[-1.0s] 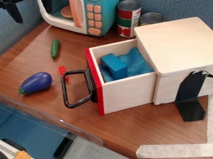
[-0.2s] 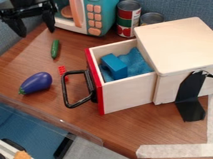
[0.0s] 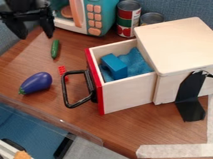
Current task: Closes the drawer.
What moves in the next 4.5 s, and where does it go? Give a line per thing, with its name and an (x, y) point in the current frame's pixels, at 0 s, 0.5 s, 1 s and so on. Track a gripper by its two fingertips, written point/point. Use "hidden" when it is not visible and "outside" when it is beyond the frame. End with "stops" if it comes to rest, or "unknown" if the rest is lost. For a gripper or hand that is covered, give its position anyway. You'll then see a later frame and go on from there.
wooden drawer with red front and black handle: (116, 76) (116, 76) (116, 76) (116, 76) (116, 76) (119, 76) (131, 73) (143, 71) (160, 67) (167, 66)
black robot gripper: (50, 38)/(23, 39) (41, 53)/(22, 45) (39, 73)/(29, 57) (42, 92)/(37, 72) (45, 101)/(41, 80) (51, 108)/(47, 86) (67, 104)/(62, 84) (83, 101)/(77, 82) (103, 103)/(96, 84) (113, 101)/(105, 83)

